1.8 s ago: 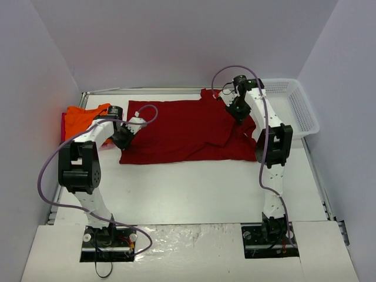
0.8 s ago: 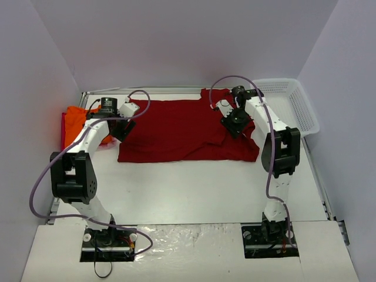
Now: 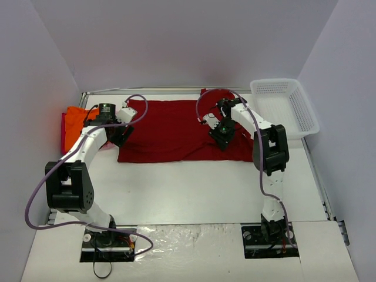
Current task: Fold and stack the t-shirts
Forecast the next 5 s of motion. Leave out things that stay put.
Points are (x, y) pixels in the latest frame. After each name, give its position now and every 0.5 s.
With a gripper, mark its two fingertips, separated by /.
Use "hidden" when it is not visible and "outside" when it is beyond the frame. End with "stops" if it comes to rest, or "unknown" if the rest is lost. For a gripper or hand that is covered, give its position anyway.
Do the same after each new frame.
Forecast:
left gripper: (120, 146)/(133, 128) (120, 146)/(133, 128) (120, 149)/(133, 130) (120, 152)/(133, 134) (119, 163)/(135, 146) (119, 165)/(135, 150) (119, 166)/(129, 156) (119, 165)/(123, 160) stops
right gripper: (210, 133)/(223, 150) (208, 132)/(222, 149) (204, 122)/(217, 139) (203, 116)/(215, 131) (219, 123)/(232, 140) (223, 127)/(236, 144) (226, 132)/(240, 150) (232, 137)/(246, 156) (238, 141)/(251, 161) (246, 153)/(252, 163) (255, 159)/(257, 162)

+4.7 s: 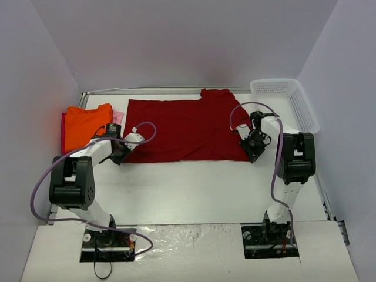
dark red t-shirt: (189, 129) (192, 130) (193, 132) (190, 140) stops
left gripper: (119, 165)/(122, 162) (118, 164)/(121, 162) (115, 166)/(118, 162) (111, 177)/(122, 169) (106, 176)/(123, 164) (109, 152)/(123, 134) (121, 121)/(128, 106) (126, 115)/(133, 112) (125, 117)/(133, 114) stops
right gripper: (250, 160)/(253, 163) (258, 159)/(260, 161) (264, 161)/(265, 163) (255, 149)/(269, 168) (254, 143)/(268, 164) (251, 116)/(259, 137) (243, 92)/(246, 113) (236, 97)/(240, 117) (230, 103)/(236, 123) (226, 106)/(233, 125) (226, 101)/(233, 120)

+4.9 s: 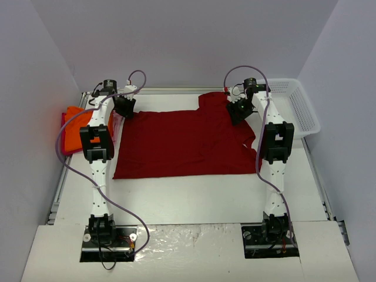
left gripper: (128, 118)/(133, 117) (126, 118)/(129, 117) (125, 116)/(128, 116) (125, 118)/(128, 118) (126, 118)/(128, 118) (126, 118)/(129, 118) (126, 118)/(129, 118) (126, 118)/(129, 118) (126, 117)/(128, 117) (125, 116)/(128, 116) (123, 115)/(125, 115)
right gripper: (227, 106)/(233, 125) (226, 88)/(231, 107) (219, 84)/(226, 101) (217, 86)/(225, 101) (216, 88)/(225, 103) (214, 90)/(222, 105) (215, 92)/(222, 105) (216, 95)/(219, 99) (215, 90)/(218, 94) (214, 86)/(216, 89) (218, 86)/(221, 89)

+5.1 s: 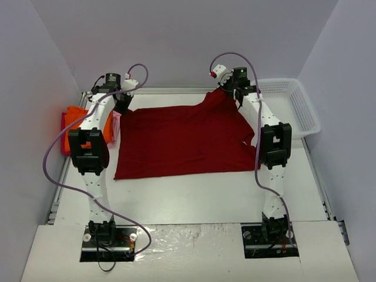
dark red t-shirt: (189, 137) (190, 140) (190, 145) (191, 149) (190, 151) stops
left gripper: (123, 115)/(125, 115) (122, 120)/(125, 120) (122, 128)/(125, 127) (122, 134)/(125, 133) (123, 137)/(125, 137) (125, 143)/(127, 143) (126, 148)/(128, 147) (124, 148)/(132, 136) (122, 147)/(133, 130) (112, 138)/(123, 117) (110, 138)/(121, 117)
right gripper: (219, 86)/(222, 89) (225, 91)/(228, 93) (230, 99)/(232, 101) (233, 108)/(235, 111) (236, 119)/(238, 122) (238, 130)/(240, 132) (235, 141)/(238, 144) (229, 139)/(237, 152) (227, 140)/(238, 159) (228, 124)/(237, 143) (222, 121)/(229, 140)

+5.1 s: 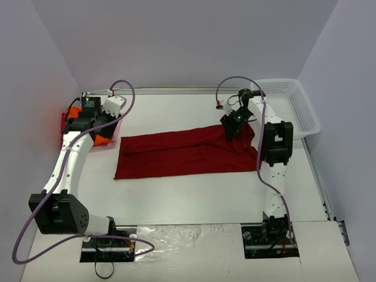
left gripper: (110, 138)/(120, 118) (106, 140)/(117, 118) (105, 142)/(115, 118) (106, 143)/(115, 119) (109, 143)/(118, 119) (121, 137)/(128, 115) (123, 140)/(129, 118) (124, 143)/(131, 122) (126, 146)/(131, 128) (124, 148)/(127, 147) (122, 151)/(124, 151)
right gripper: (222, 120)/(228, 140) (225, 134)/(229, 142) (227, 144)/(230, 146) (228, 151)/(231, 153) (221, 137)/(229, 157) (218, 124)/(225, 144) (219, 127)/(226, 148) (220, 130)/(226, 151) (220, 133)/(227, 155) (221, 133)/(228, 155) (224, 134)/(231, 155)

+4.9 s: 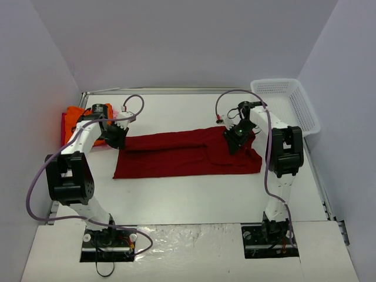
dark red t-shirt: (190, 153) (190, 153) (190, 153) (190, 153) (190, 153) (190, 153) (190, 153) (191, 152) (195, 145) (181, 150) (176, 152)
left gripper: (122, 149)/(124, 149) (121, 163)/(124, 162) (117, 147)/(123, 129) (121, 146)/(127, 135) (126, 145)/(131, 141) (127, 146)/(131, 144) (126, 147)/(129, 146) (126, 149)/(128, 148) (121, 161)/(128, 141) (114, 160)/(121, 139) (111, 161)/(118, 140)
right gripper: (224, 133)/(231, 155) (225, 135)/(233, 156) (231, 124)/(238, 145) (232, 118)/(239, 138) (234, 112)/(240, 131) (238, 124)/(242, 133) (243, 130)/(246, 133) (245, 129)/(247, 131) (241, 114)/(244, 116) (215, 111)/(218, 113) (208, 109)/(211, 111)

